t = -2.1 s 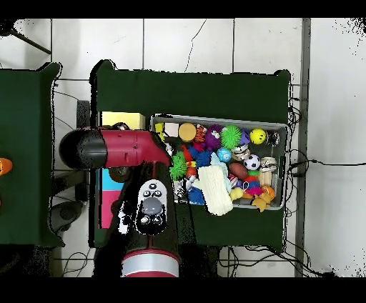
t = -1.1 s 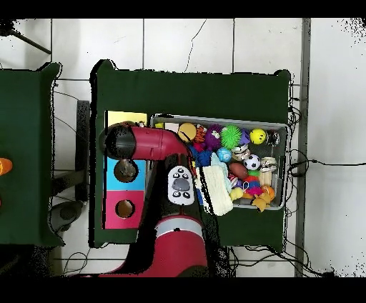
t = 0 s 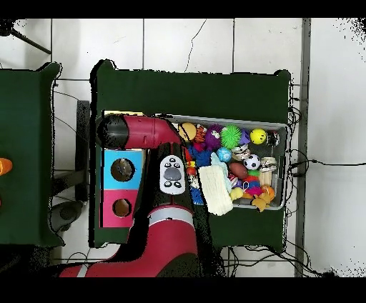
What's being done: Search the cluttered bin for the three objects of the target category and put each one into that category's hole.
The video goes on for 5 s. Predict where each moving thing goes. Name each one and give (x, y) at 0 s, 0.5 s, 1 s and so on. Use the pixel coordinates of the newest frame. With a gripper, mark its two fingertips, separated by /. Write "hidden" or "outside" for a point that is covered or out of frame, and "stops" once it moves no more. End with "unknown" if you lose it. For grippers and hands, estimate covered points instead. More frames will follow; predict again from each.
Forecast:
gripper: (130, 123)/(130, 123) (130, 124)/(130, 124) (130, 124)/(130, 124) (131, 124)/(131, 124) (130, 124)/(130, 124) (129, 125)/(131, 124) (127, 122)/(128, 121) (125, 120)/(126, 120) (127, 125)/(129, 124) (127, 133)/(131, 130) (128, 125)/(136, 121)

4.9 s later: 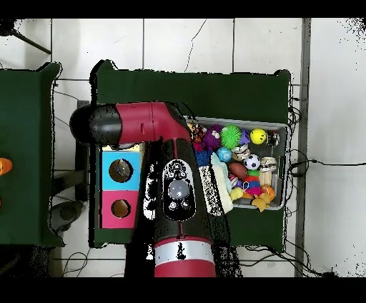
gripper: (127, 126)/(135, 122) (131, 121)/(143, 115) (167, 117)/(180, 113) (211, 129)/(224, 127) (211, 134)/(223, 131) (198, 133)/(209, 130) (195, 132)/(206, 128) (208, 130)/(219, 127) (220, 134)/(231, 130) (237, 159)/(248, 155) (262, 178)/(273, 173)

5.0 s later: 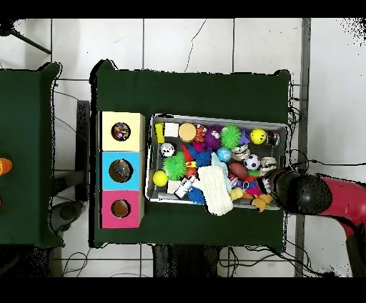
gripper: (262, 178)/(273, 173) (262, 177)/(273, 171) (250, 176)/(259, 169) (245, 181)/(254, 174) (246, 184)/(254, 177) (254, 183)/(263, 176) (269, 186)/(277, 178) (270, 187)/(278, 179) (266, 196)/(273, 188) (261, 217)/(268, 208) (251, 224)/(257, 215)

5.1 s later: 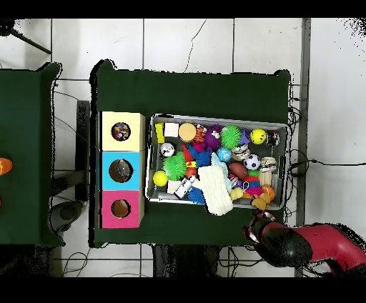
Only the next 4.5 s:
gripper: (245, 222)/(251, 213) (252, 221)/(259, 211) (267, 221)/(274, 211) (260, 213)/(266, 203) (248, 208)/(253, 197) (249, 208)/(254, 198) (252, 205)/(258, 195) (252, 203)/(258, 193) (252, 203)/(257, 193) (260, 202)/(266, 192)

